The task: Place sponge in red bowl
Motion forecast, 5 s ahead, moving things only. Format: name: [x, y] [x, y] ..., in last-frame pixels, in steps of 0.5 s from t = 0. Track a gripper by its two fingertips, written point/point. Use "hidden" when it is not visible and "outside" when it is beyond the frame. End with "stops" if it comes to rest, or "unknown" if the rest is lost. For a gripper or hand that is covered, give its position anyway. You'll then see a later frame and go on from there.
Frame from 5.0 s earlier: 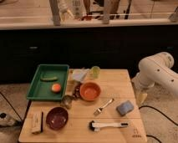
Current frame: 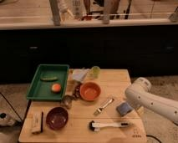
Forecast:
robot's right gripper: [141, 116]/[125, 101] [140, 116]/[124, 102] [139, 117]/[124, 102] [139, 117]/[124, 103] [138, 118]/[124, 103] [138, 118]/[124, 103] [137, 118]/[123, 103] [137, 119]/[123, 103] stops

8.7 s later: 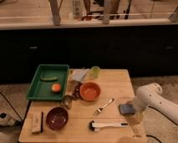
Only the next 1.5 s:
robot's right gripper: [138, 121]/[129, 104] [137, 121]/[126, 104] [132, 117]/[126, 108] [129, 112]/[128, 111]

